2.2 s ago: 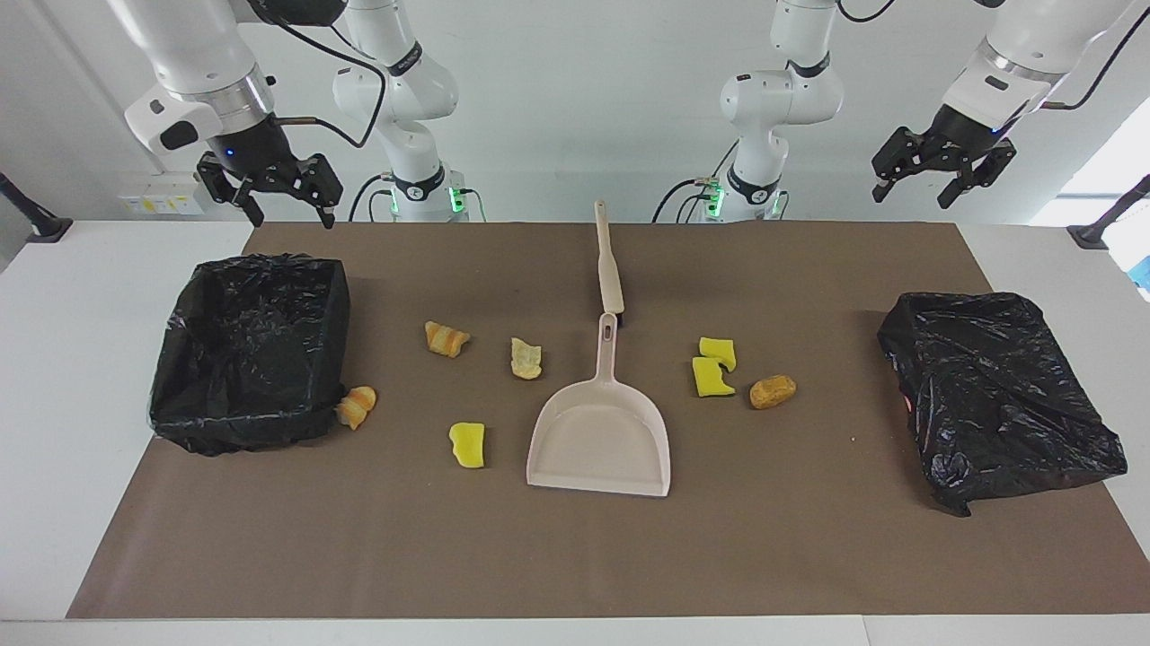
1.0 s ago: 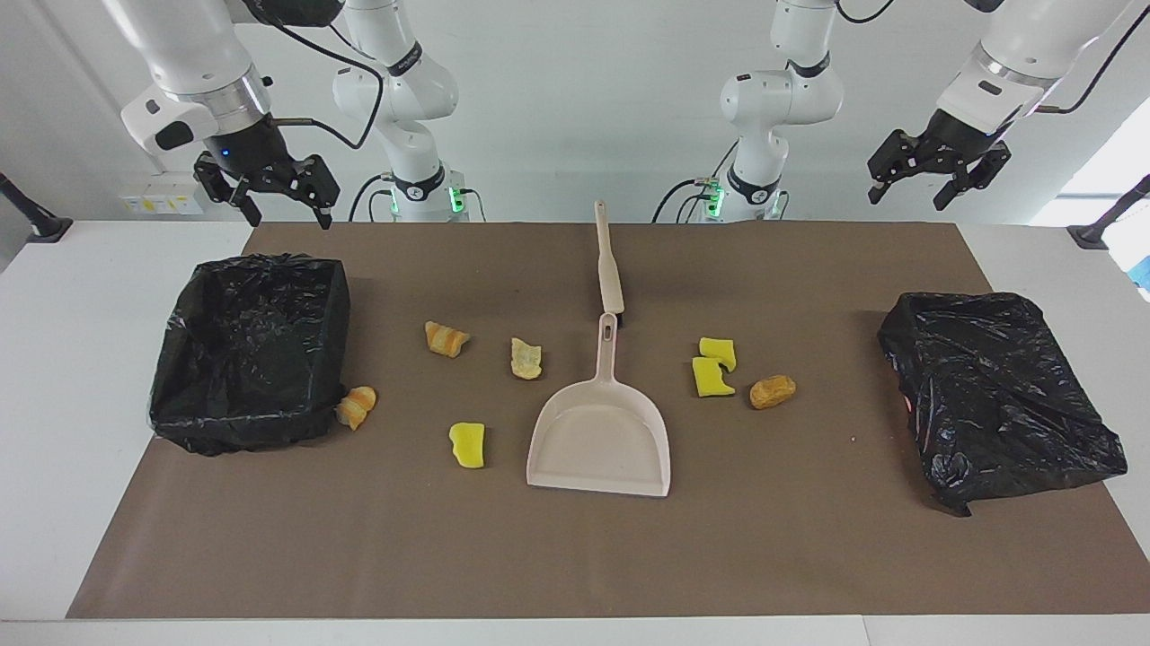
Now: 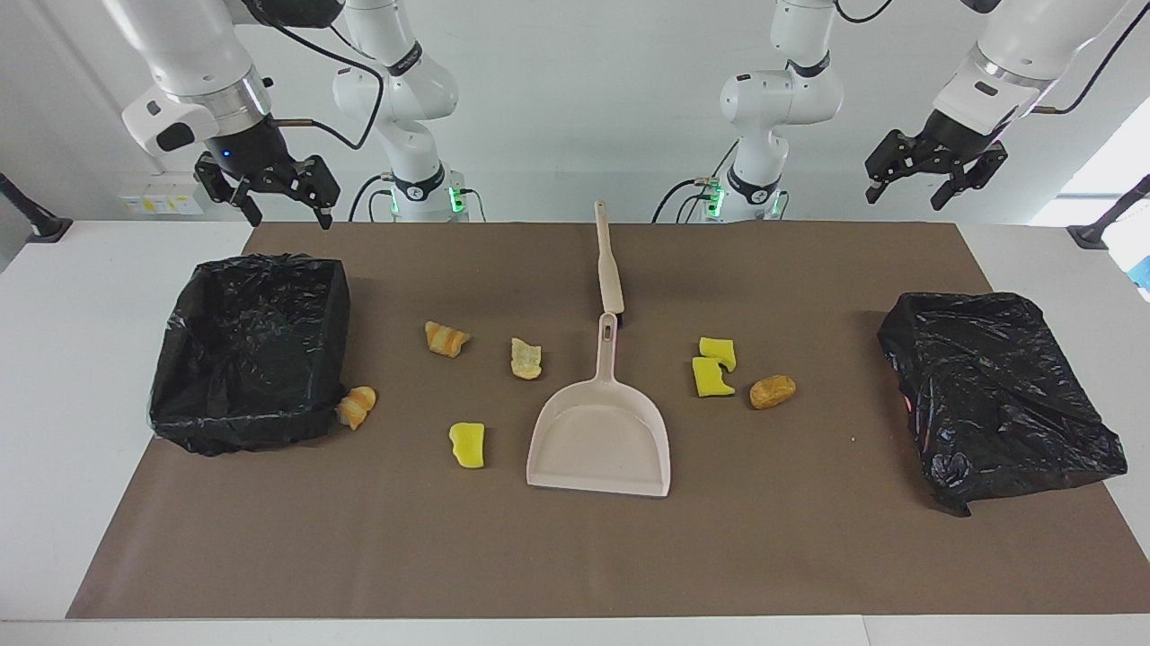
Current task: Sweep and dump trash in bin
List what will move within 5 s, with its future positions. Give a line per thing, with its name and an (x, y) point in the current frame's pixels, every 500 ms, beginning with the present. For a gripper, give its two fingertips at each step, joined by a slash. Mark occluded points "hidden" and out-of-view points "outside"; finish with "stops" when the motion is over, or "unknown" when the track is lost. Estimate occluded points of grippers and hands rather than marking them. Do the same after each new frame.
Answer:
robot's left gripper: (874, 199)/(935, 205) (870, 201)/(930, 206) (833, 206)/(891, 211) (717, 224)/(770, 226) (655, 221)/(705, 222) (625, 229)/(672, 229) (590, 236)/(633, 235) (577, 235)/(617, 235) (574, 237)/(614, 237) (577, 235)/(617, 234) (595, 238)/(611, 238)

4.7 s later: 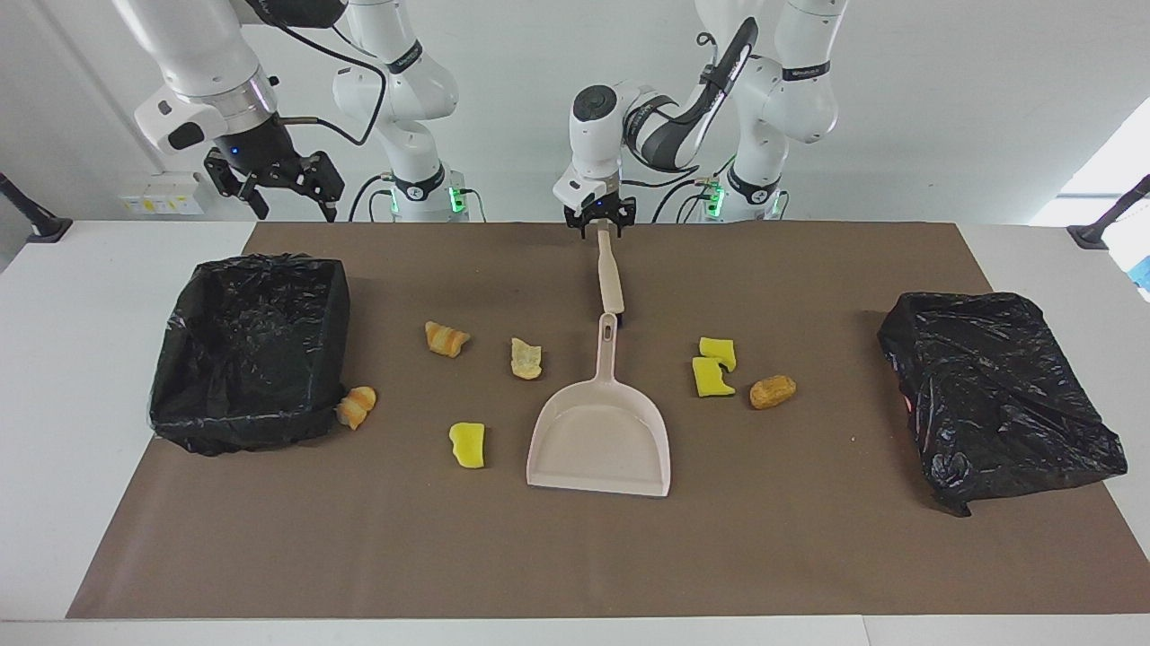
beige dustpan: (600, 427) (600, 427) (600, 427) (600, 427) (600, 427) (600, 427) (600, 427) (601, 427) (601, 422) (598, 404) (595, 385)
beige hand brush: (609, 269) (613, 270) (652, 276) (766, 302) (842, 335) (861, 357) (862, 362) (862, 362) (859, 362) (835, 362) (811, 361)
robot's left gripper: (583, 236)/(616, 235) (604, 238)/(616, 238) (644, 231)/(656, 231) (745, 239)/(759, 238) (834, 284)/(849, 285) (850, 308)/(865, 309) (850, 309)/(864, 311) (850, 309)/(864, 311) (850, 309)/(864, 311) (838, 316)/(852, 317) (800, 324)/(813, 324)
robot's right gripper: (267, 215)/(330, 218) (267, 215)/(330, 218) (272, 220)/(335, 223) (369, 261)/(429, 265) (499, 314)/(553, 320) (564, 346)/(614, 355) (579, 350)/(626, 358) (600, 352)/(618, 354) (591, 343)/(609, 343) (562, 329)/(577, 323) (524, 338)/(534, 326)

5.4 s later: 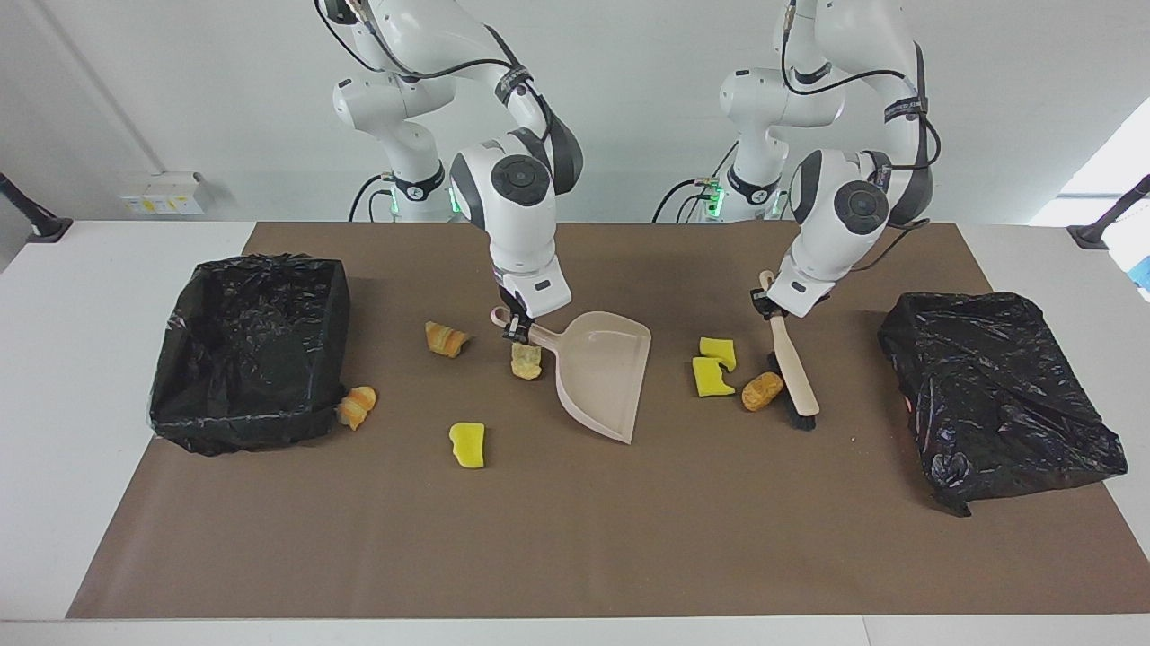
beige dustpan: (593, 370) (598, 369) (611, 367) (621, 366) stops
beige hand brush: (791, 361) (737, 353) (682, 339) (670, 329) (702, 319) (757, 312) (776, 302) (753, 315) (719, 327) (700, 320) (722, 310)
yellow sponge piece: (712, 377) (692, 374) (647, 361) (622, 354) stops
yellow and green sponge piece: (717, 352) (699, 346) (679, 336) (683, 336) hidden (732, 332) (747, 328) (732, 334) (689, 358) (647, 377) (643, 376)
brown bread roll: (762, 391) (721, 392) (655, 389) (625, 392) stops
robot's left gripper: (767, 318)/(780, 316) (718, 314)/(730, 313) (666, 299)/(679, 299) (634, 283)/(646, 284) (686, 275)/(699, 274) (732, 271)/(743, 268) (749, 263)/(759, 259) (728, 280)/(738, 275) (678, 292)/(688, 287) (659, 288)/(670, 284) (694, 266)/(706, 265)
robot's right gripper: (522, 342)/(528, 328) (527, 344)/(532, 331) (538, 346)/(543, 332) (553, 346)/(557, 333) stops

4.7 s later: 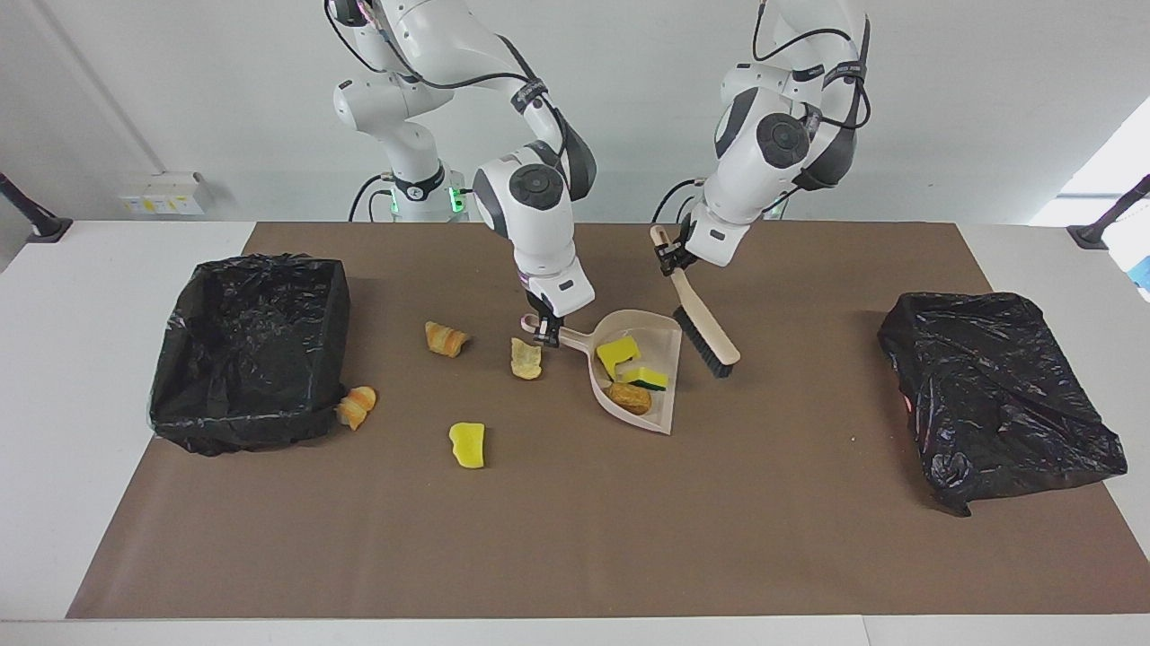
beige dustpan: (625, 366) (625, 363) (598, 343) (531, 353) (414, 357) (284, 330) (202, 300) (182, 289) (169, 277) (163, 267) (167, 266)
beige hand brush: (701, 314) (733, 307) (745, 291) (709, 282) (629, 287) (601, 291) stops
yellow sponge piece: (616, 355) (615, 352) (587, 334) (520, 341) (404, 344) (278, 319) (205, 291) (197, 285) (201, 282) (203, 292) (219, 328)
yellow and green sponge piece: (641, 377) (643, 375) (621, 357) (556, 366) (436, 369) (306, 345) (226, 316) (230, 324) (265, 348) stops
brown bread roll: (627, 398) (629, 395) (606, 379) (536, 389) (415, 396) (282, 369) (206, 340) (204, 337) (218, 353) (230, 376) (233, 373)
robot's left gripper: (666, 274)/(677, 270) (714, 260)/(727, 259) (733, 239)/(747, 239) (691, 233)/(705, 233) (615, 243)/(627, 243) (584, 252)/(595, 251) (584, 258)/(595, 257) (579, 259)/(605, 257) (615, 272)/(658, 262) (693, 296)/(736, 286) (767, 304)/(813, 302)
robot's right gripper: (553, 346)/(557, 333) (553, 345)/(556, 332) (520, 331)/(523, 316) (440, 337)/(445, 321) (315, 339)/(323, 323) (163, 310)/(172, 294) (75, 260)/(86, 244) (80, 257)/(91, 241) (52, 228)/(63, 212) (51, 205)/(65, 190) (52, 198)/(68, 183)

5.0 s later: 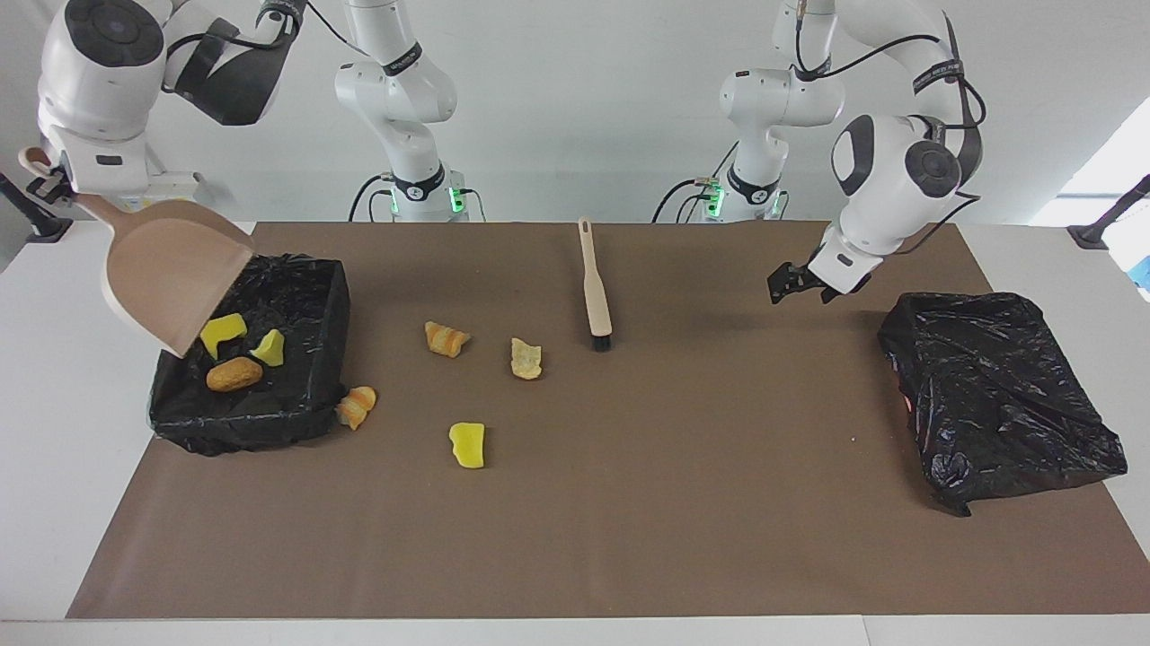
beige dustpan: (167, 266) (314, 315) (435, 365) (528, 419) (574, 443) (598, 454) stops
robot's left gripper: (773, 302)/(820, 300) (825, 237)/(876, 240) (868, 213)/(927, 214) (878, 231)/(939, 233) (868, 276)/(927, 275) (824, 301)/(882, 302) (708, 327)/(764, 328) (601, 356)/(653, 360) (574, 364)/(623, 369) (563, 368)/(611, 373) (586, 376)/(603, 377)
robot's right gripper: (61, 200)/(77, 185) (229, 238)/(248, 227) (385, 278)/(404, 272) (499, 341)/(518, 339) (585, 378)/(605, 379) (494, 369)/(551, 366) (352, 344)/(417, 336) (262, 284)/(331, 282) (274, 245)/(339, 245) (285, 245)/(350, 243) (287, 245)/(352, 243)

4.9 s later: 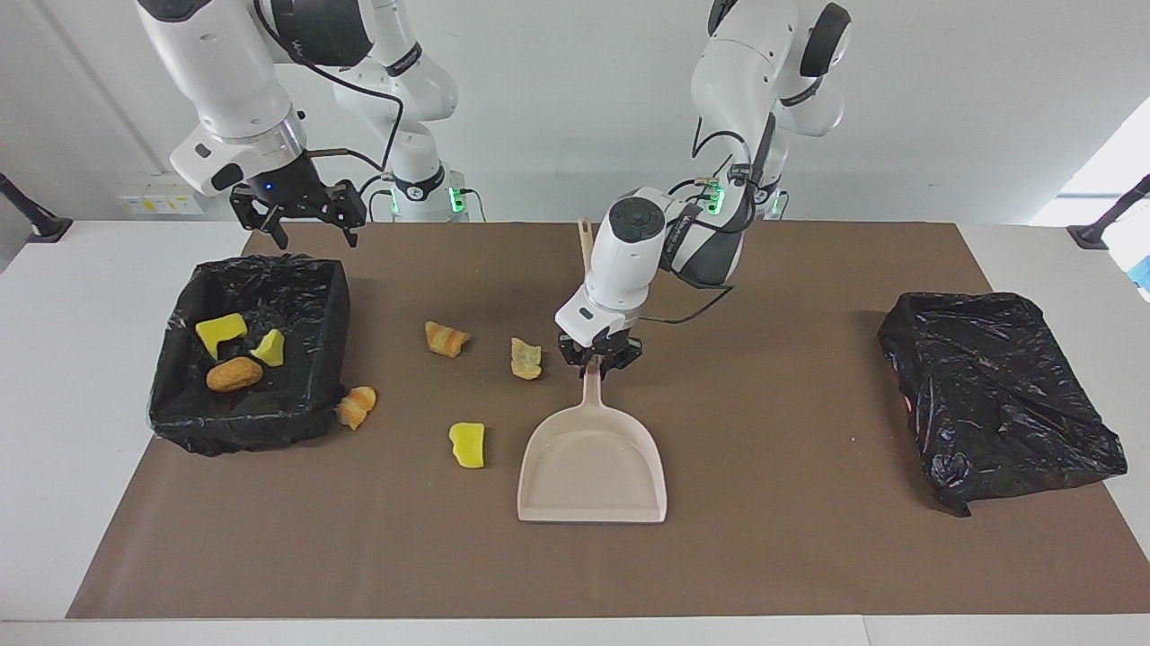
beige dustpan: (591, 454) (630, 454) (711, 427) (774, 376) (791, 354) (787, 345) (787, 345) (787, 345) (782, 338) (778, 337) (726, 346)
beige hand brush: (595, 291) (595, 291) (595, 291) (595, 291) (595, 291) (595, 291) (594, 291) (584, 289) (552, 287) (452, 328) (358, 362)
robot's left gripper: (582, 375)/(600, 377) (632, 369)/(649, 372) (737, 334)/(755, 341) (822, 296)/(838, 307) (850, 283)/(864, 295) (845, 280)/(858, 292) (844, 280)/(858, 292) (844, 280)/(858, 292) (854, 288)/(864, 302) (852, 291)/(861, 305) (793, 301)/(801, 315)
robot's right gripper: (287, 245)/(352, 243) (303, 244)/(366, 241) (412, 245)/(468, 237) (519, 246)/(568, 243) (566, 251)/(609, 252) (566, 262)/(606, 264) (569, 259)/(601, 260) (577, 260)/(588, 260) (548, 250)/(560, 252) (457, 291)/(470, 295) (362, 318)/(376, 322)

